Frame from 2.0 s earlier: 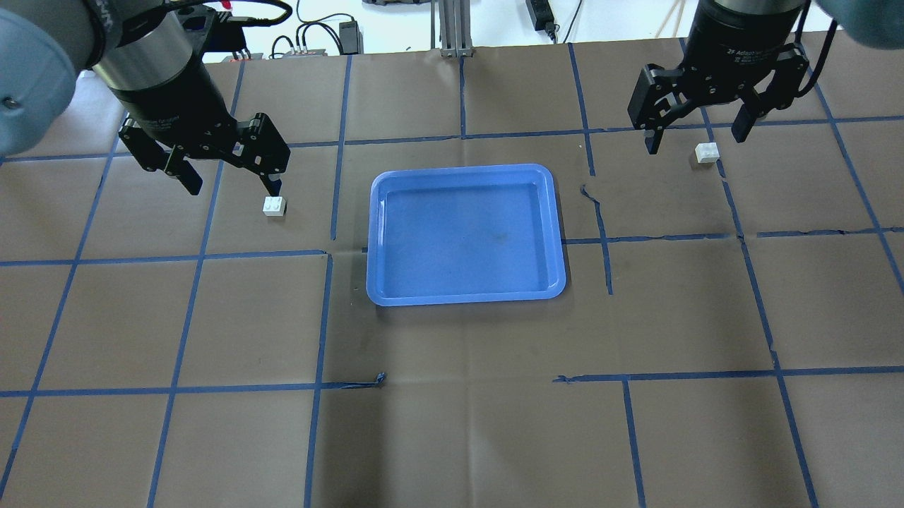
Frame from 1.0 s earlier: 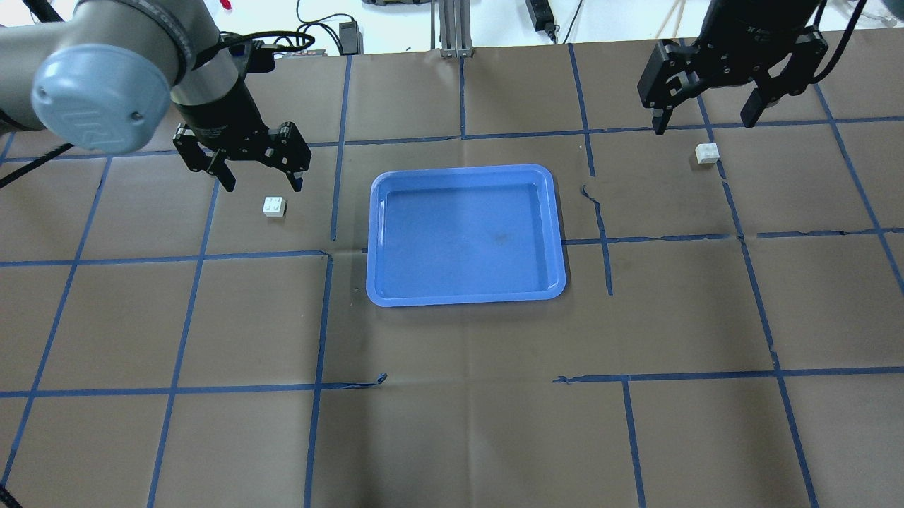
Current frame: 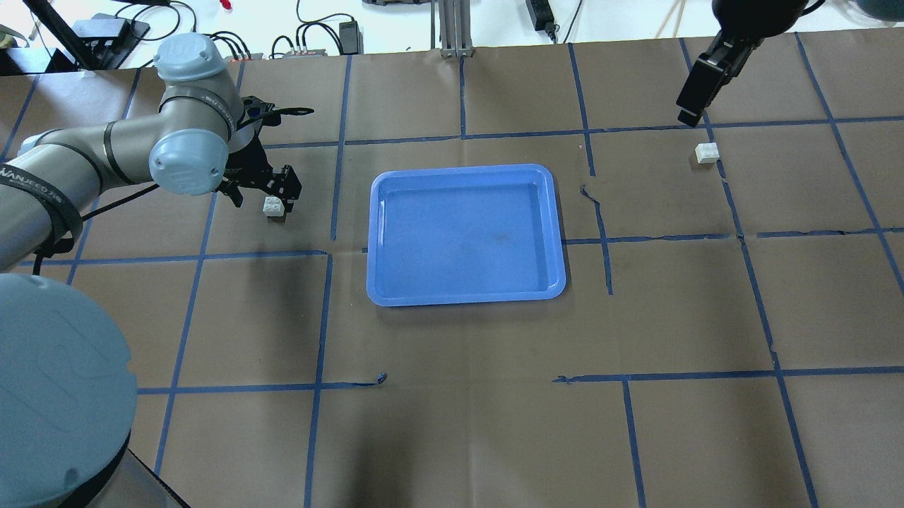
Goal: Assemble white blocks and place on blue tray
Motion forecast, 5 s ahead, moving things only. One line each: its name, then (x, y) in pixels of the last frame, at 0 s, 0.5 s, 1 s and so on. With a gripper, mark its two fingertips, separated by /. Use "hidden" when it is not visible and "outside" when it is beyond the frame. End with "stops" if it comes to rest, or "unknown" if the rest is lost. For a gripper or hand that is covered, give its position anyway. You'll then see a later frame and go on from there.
white block: (274, 206) (273, 205) (273, 204) (281, 190) (361, 197) hidden hidden hidden hidden hidden (452, 246)
white block: (706, 152) (706, 152) (706, 152) (706, 152) (706, 152) (706, 152) (706, 152) (706, 152) (707, 155) (712, 149) (722, 127)
robot's left gripper: (242, 204)/(288, 208) (253, 210)/(293, 214) (264, 208)/(285, 210) (276, 194)/(293, 199) (354, 194)/(366, 207) (418, 219)/(422, 235) (434, 233)/(436, 250) (440, 238)/(442, 254) (448, 240)/(450, 258) (450, 226)/(454, 263) (435, 208)/(441, 258)
robot's right gripper: (689, 121)/(729, 75) (768, 99)/(767, 47) (787, 62)/(771, 12) (759, 100)/(747, 57) (735, 150)/(722, 112) (726, 169)/(713, 132) (724, 173)/(709, 134) (720, 172)/(708, 138) (715, 167)/(707, 144) (718, 156)/(712, 141) (728, 133)/(723, 117)

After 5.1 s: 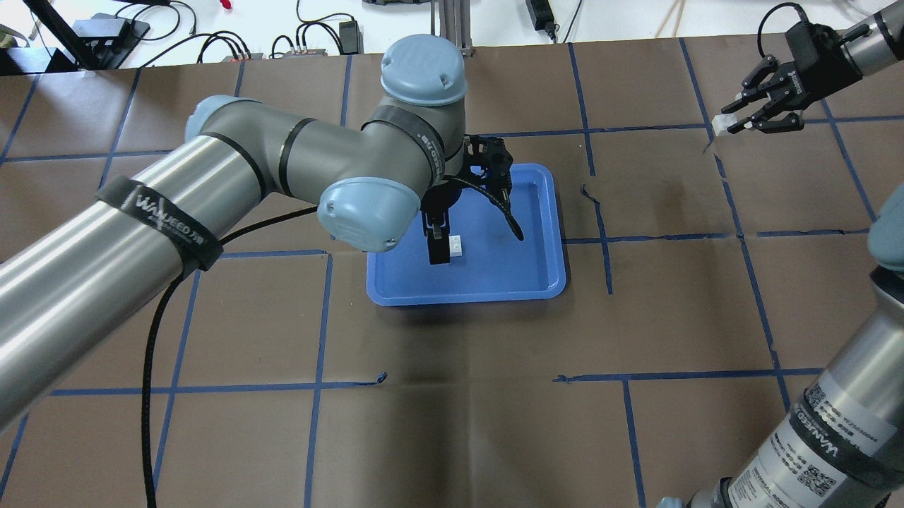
white block: (723, 124) (653, 144) (583, 164) (507, 190) (481, 224) (467, 237) stops
robot's left gripper: (431, 207)/(437, 258) (373, 209)/(385, 268) (298, 193)/(332, 248) (224, 162)/(288, 195) (205, 166)/(286, 157) (205, 172)/(285, 154) (206, 167)/(284, 156) (186, 168)/(263, 161) stops
robot's right gripper: (729, 131)/(724, 115) (689, 137)/(684, 120) (595, 168)/(592, 151) (506, 198)/(507, 181) (479, 233)/(481, 216) (466, 246)/(468, 229) stops

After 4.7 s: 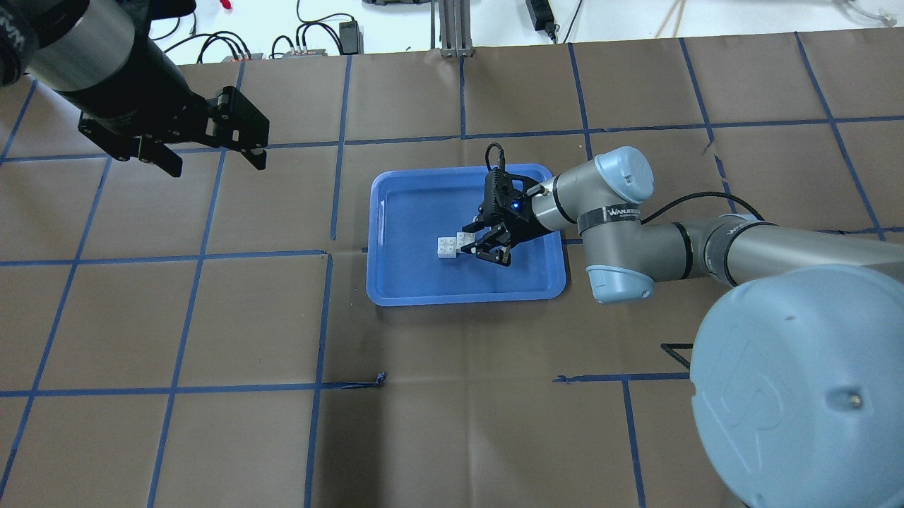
robot's right gripper: (465, 249)/(466, 232) (465, 252)/(466, 235) (465, 253)/(466, 236) (465, 258)/(467, 231) (467, 261)/(470, 217) (471, 243)/(478, 200) (498, 224)/(508, 181) (565, 186)/(585, 146) (624, 152)/(678, 127) (656, 144)/(736, 141) (647, 146)/(727, 146)

